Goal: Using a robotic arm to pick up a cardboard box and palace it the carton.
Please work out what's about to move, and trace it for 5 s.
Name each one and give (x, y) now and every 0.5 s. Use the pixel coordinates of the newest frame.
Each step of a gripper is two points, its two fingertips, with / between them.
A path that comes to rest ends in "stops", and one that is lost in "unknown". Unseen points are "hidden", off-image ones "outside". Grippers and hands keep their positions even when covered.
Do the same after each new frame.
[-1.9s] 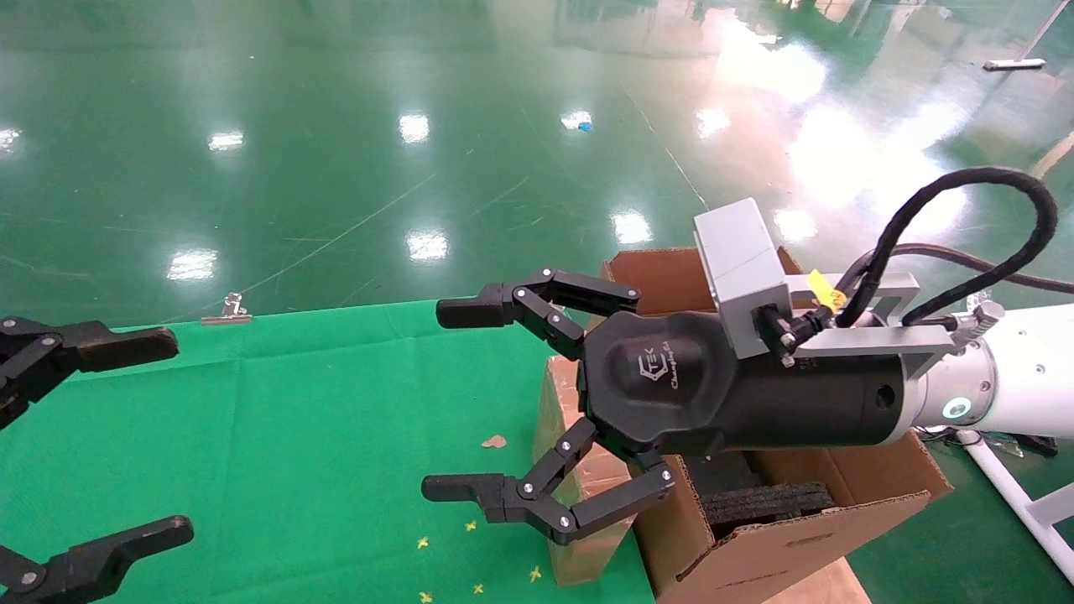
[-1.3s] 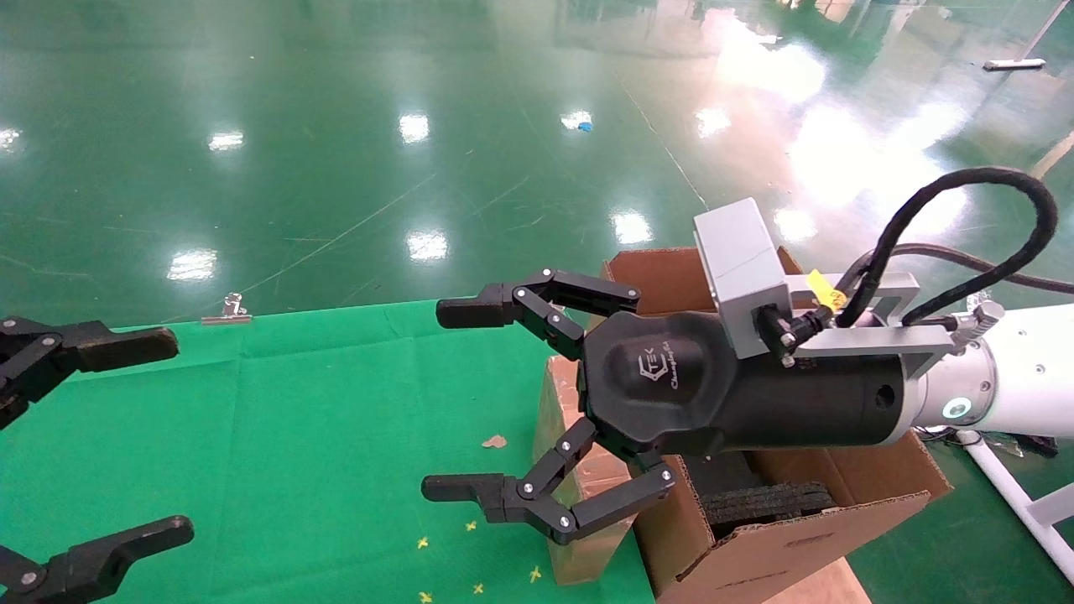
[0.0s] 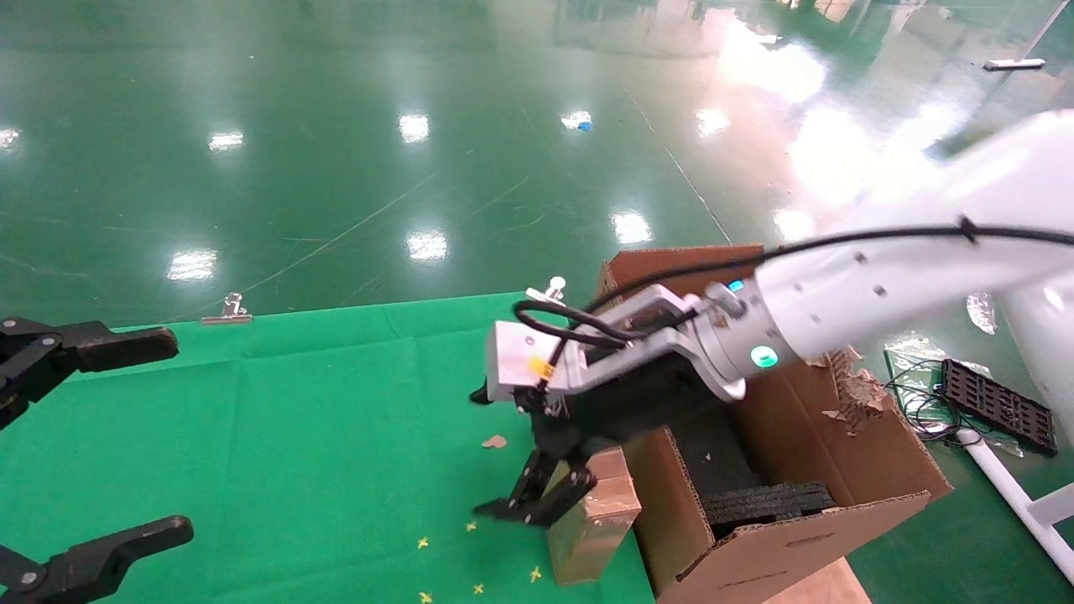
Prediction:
small taped cardboard box: (584, 468) (584, 468) (584, 468) (584, 468) (584, 468) (584, 468) (585, 468) (588, 468) (588, 415) (618, 117) (807, 218)
robot's right gripper: (460, 513)/(455, 418) (533, 438)/(516, 356) (576, 484)/(553, 403) (568, 447)/(564, 371) (547, 403)/(585, 352) (550, 439)/(600, 402) (549, 474)/(601, 440) (557, 488)/(599, 459) (561, 436)/(581, 421) (632, 184)/(642, 176) (787, 224)/(799, 220)

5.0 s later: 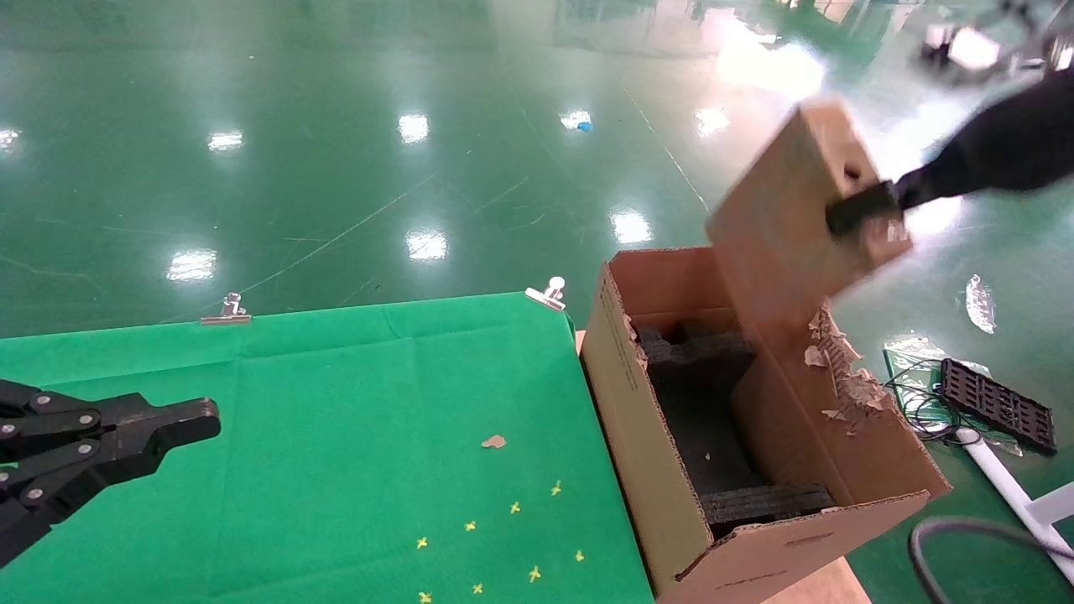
small taped cardboard box: (807, 218) (822, 374) (815, 387) (799, 406) (783, 418) (777, 413) (773, 417) (758, 449) stops
robot's right gripper: (787, 224)/(799, 220) (817, 345)/(829, 344) (814, 380)/(826, 378) (795, 413)/(806, 410) (773, 433)/(783, 430) (771, 421)/(781, 417) (768, 411)/(788, 406) (755, 360)/(792, 351) (758, 223)/(809, 207) (713, 193)/(761, 175) (570, 267)/(607, 242)

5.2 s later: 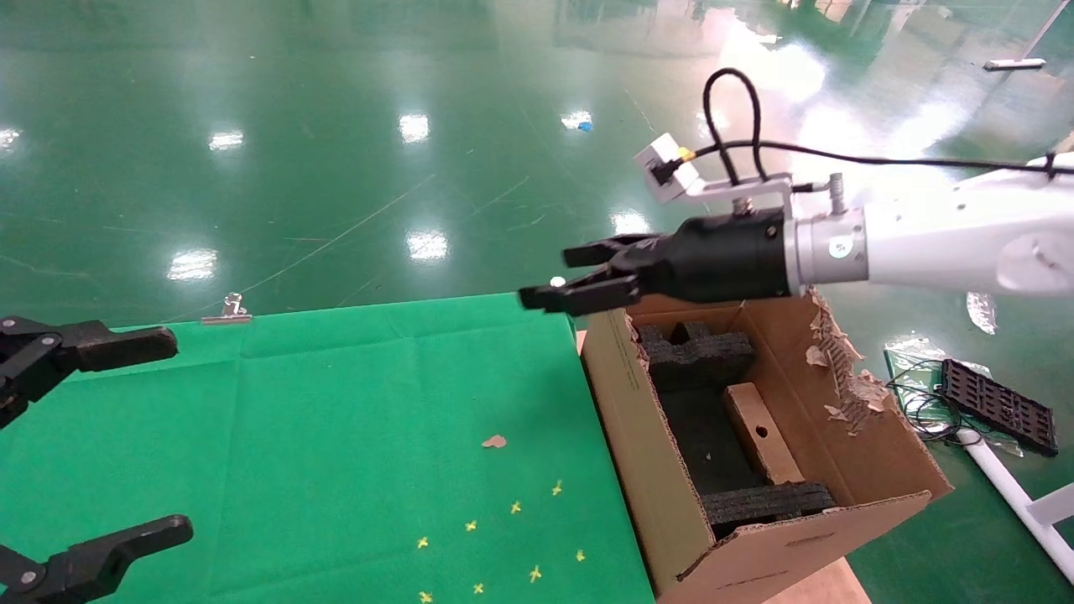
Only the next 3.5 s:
robot's right gripper: (524, 289)/(558, 259) (441, 339)/(470, 281) (410, 419)/(428, 304) (412, 491)/(423, 334) (411, 478)/(423, 328) stops

